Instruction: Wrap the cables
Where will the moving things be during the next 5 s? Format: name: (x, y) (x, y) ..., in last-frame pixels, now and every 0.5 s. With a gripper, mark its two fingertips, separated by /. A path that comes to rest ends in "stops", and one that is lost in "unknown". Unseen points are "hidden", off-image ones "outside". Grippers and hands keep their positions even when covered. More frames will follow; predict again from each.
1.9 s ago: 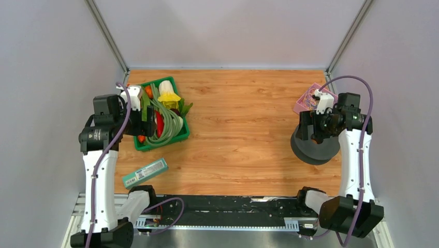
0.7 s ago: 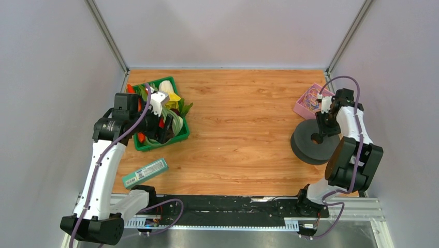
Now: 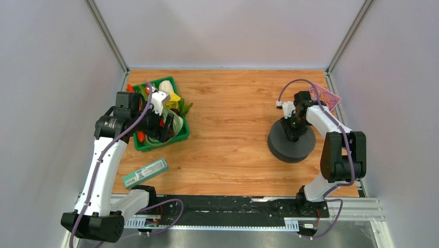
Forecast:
dark grey spool: (292, 140) (264, 142) stops
thin yellow cable: (317, 103) (317, 103) (317, 103) (317, 103) (317, 103) (317, 103) (317, 103) (317, 102) (324, 94) (337, 65) (329, 45)
robot's left gripper: (160, 126)/(175, 135) (162, 127)/(176, 135) (164, 120)/(178, 130) (171, 115)/(184, 126) (175, 113)/(187, 123) (176, 114)/(188, 124) (177, 114)/(189, 124) (177, 113)/(189, 123) (175, 112)/(188, 122) (173, 112)/(186, 122) (170, 114)/(185, 125)
robot's right gripper: (288, 141)/(292, 139) (258, 140)/(261, 137) (288, 106)/(296, 103) (323, 100)/(332, 100) (326, 102)/(335, 102) (322, 103)/(332, 104) (320, 105)/(328, 105) (324, 106)/(324, 106) (336, 86)/(336, 86) (356, 47)/(356, 47) (348, 21)/(348, 21)

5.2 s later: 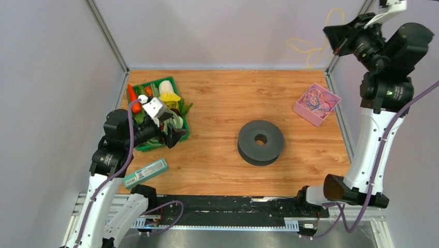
thin yellow cable: (318, 41) (265, 75) (255, 79) (253, 89) (255, 115) (240, 144) (210, 158) (207, 162) (206, 165) (204, 167) (232, 140)
robot's left gripper: (175, 115)/(188, 129) (204, 111)/(210, 127) (227, 111)/(231, 128) (232, 113)/(234, 119) (211, 135)/(211, 135) (201, 124)/(201, 124) (201, 128)/(201, 128) (196, 140)/(196, 140) (195, 146)/(195, 146) (195, 147)/(195, 147) (181, 137)/(181, 137)
robot's right gripper: (326, 28)/(326, 28) (267, 60)/(267, 60) (258, 61)/(258, 61) (256, 66)/(256, 66) (269, 80)/(281, 83) (271, 110)/(282, 109) (261, 134)/(269, 128) (238, 153)/(244, 148) (220, 163)/(225, 158) (213, 165)/(216, 162) (254, 108)/(254, 108)

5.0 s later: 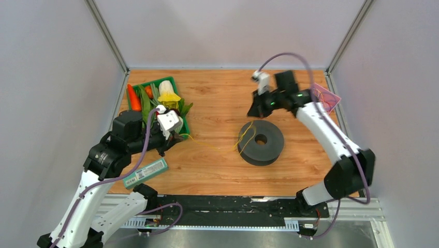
thin yellow cable: (230, 142) (254, 121) (250, 122) (251, 125) (252, 126) (249, 125) (246, 121) (245, 119) (244, 120) (243, 125) (244, 129)
robot's left gripper: (183, 138)/(183, 138) (154, 129)/(154, 129) (146, 131)/(146, 131) (150, 138)/(150, 138) (140, 141)/(140, 141) (116, 140)/(116, 140) (101, 148)/(101, 148) (99, 151)/(99, 151) (100, 155)/(100, 155) (99, 160)/(99, 160) (100, 161)/(100, 161)
robot's right gripper: (247, 117)/(247, 117) (332, 84)/(332, 84) (340, 87)/(340, 87) (339, 91)/(339, 91) (352, 93)/(352, 93) (375, 93)/(375, 93) (384, 89)/(384, 89) (385, 90)/(385, 90) (383, 90)/(383, 90) (379, 92)/(379, 92) (378, 90)/(378, 90)

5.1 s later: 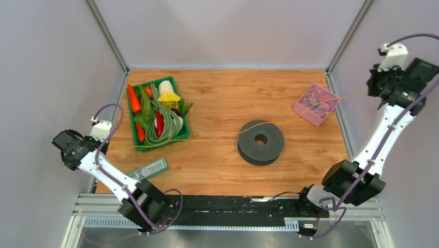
thin yellow cable: (244, 130) (232, 121) (215, 137) (209, 136) (211, 129) (213, 128) (215, 127) (219, 125) (224, 120) (226, 122) (228, 128)
robot's left gripper: (101, 157)/(101, 157) (131, 139)/(131, 139) (149, 144)/(149, 144) (178, 129)/(178, 129) (193, 121)/(193, 121) (196, 122)/(196, 122) (199, 116)/(199, 116) (197, 115)/(202, 118) (183, 122)/(188, 131) (200, 116)/(202, 123) (201, 138)/(201, 145)
robot's right gripper: (368, 82)/(368, 82) (289, 32)/(289, 32) (250, 73)/(266, 69) (252, 84)/(264, 74) (219, 127)/(224, 118) (204, 134)/(207, 129) (205, 131)/(205, 131) (211, 130)/(211, 130) (226, 133)/(226, 133) (225, 137)/(225, 137) (229, 161)/(229, 161)

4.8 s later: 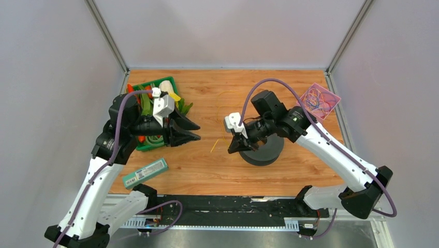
robot's left gripper: (200, 128)/(201, 137) (206, 149)/(206, 154) (211, 157)/(212, 161) (214, 161)/(214, 164) (216, 159)/(216, 159) (210, 132)/(210, 132) (205, 116)/(205, 116) (202, 113)/(202, 113) (203, 110)/(203, 110) (203, 107)/(203, 107) (201, 105)/(201, 105)
robot's right gripper: (229, 152)/(229, 152) (229, 159)/(229, 159) (231, 160)/(231, 160) (230, 160)/(230, 160) (229, 158)/(229, 158) (214, 153)/(214, 153) (203, 141)/(203, 141) (212, 142)/(213, 128) (211, 129)/(215, 105) (201, 118)/(203, 110) (201, 113)/(202, 110)

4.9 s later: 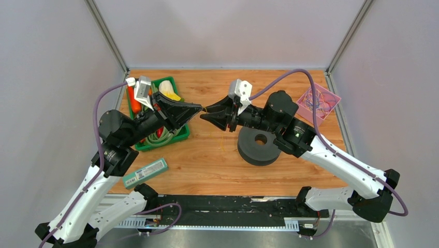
dark grey spool: (261, 143) (261, 143) (261, 143) (261, 143) (261, 143) (260, 141) (238, 142) (227, 143) (225, 144) (222, 144) (220, 146)
thin yellow cable: (222, 130) (222, 129) (243, 117) (259, 97) (261, 98) (260, 106) (259, 116) (253, 117) (245, 119) (240, 122) (237, 124)
robot's left gripper: (202, 105)/(202, 105) (200, 104)/(201, 105) (206, 126)/(212, 130) (225, 139)/(231, 140) (238, 141)/(245, 141) (251, 135)/(251, 135) (225, 143)/(225, 143) (217, 148)/(217, 157) (196, 121)/(200, 137) (211, 122)/(212, 131) (215, 127)/(215, 130)
robot's right gripper: (200, 115)/(202, 110) (203, 111)/(203, 111) (257, 60)/(257, 60) (284, 29)/(284, 29) (289, 55)/(289, 55) (286, 75)/(286, 75) (287, 100)/(287, 100) (280, 115)/(280, 115) (267, 129)/(267, 129) (254, 130)/(254, 130) (236, 135)/(236, 135)

